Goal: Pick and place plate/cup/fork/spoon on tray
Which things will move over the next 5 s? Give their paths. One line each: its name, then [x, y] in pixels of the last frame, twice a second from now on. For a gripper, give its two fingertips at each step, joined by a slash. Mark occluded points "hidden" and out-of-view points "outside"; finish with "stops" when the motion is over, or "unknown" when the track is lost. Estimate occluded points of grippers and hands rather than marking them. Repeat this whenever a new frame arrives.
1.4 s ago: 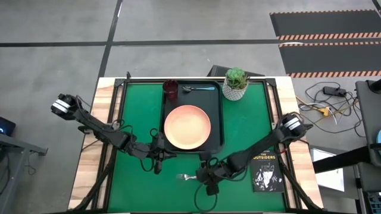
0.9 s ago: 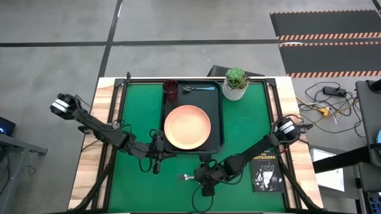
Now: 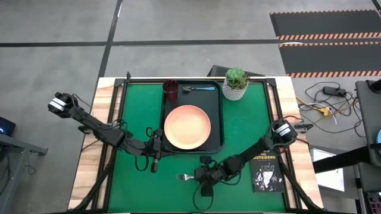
fork with pink handle: [195, 178] [195, 178] [198, 177] [202, 133] [205, 98] [202, 96] stops
robot's left gripper: [175, 153]/[175, 153] [175, 153]/[175, 153] [176, 149]/[176, 149] [176, 147]/[176, 147] [176, 146]/[176, 146] [176, 144]/[176, 144] [176, 144]/[176, 144] [175, 144]/[175, 144] [160, 135]/[160, 135] [151, 131]/[151, 131] [149, 131]/[149, 131]
robot's right gripper: [192, 182]/[192, 179] [191, 181]/[191, 181] [196, 178]/[195, 177] [201, 130]/[201, 130] [201, 96]/[201, 95] [198, 93]/[198, 92] [197, 95]/[197, 93] [197, 99]/[197, 96] [203, 120]/[203, 118] [214, 123]/[214, 121] [221, 124]/[221, 122]

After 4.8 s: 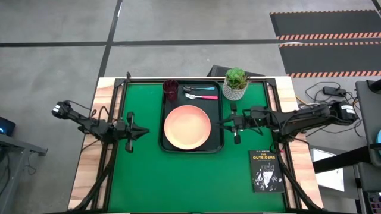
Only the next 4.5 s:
robot's left gripper: [150, 131]/[150, 131] [149, 131]/[149, 131] [149, 131]/[149, 131] [150, 132]/[150, 132] [150, 132]/[150, 132] [151, 132]/[151, 132] [152, 133]/[152, 133] [153, 135]/[153, 135] [154, 137]/[154, 137] [155, 138]/[155, 138]
robot's right gripper: [218, 124]/[217, 122] [228, 122]/[228, 120] [238, 122]/[238, 120] [242, 122]/[242, 120] stops

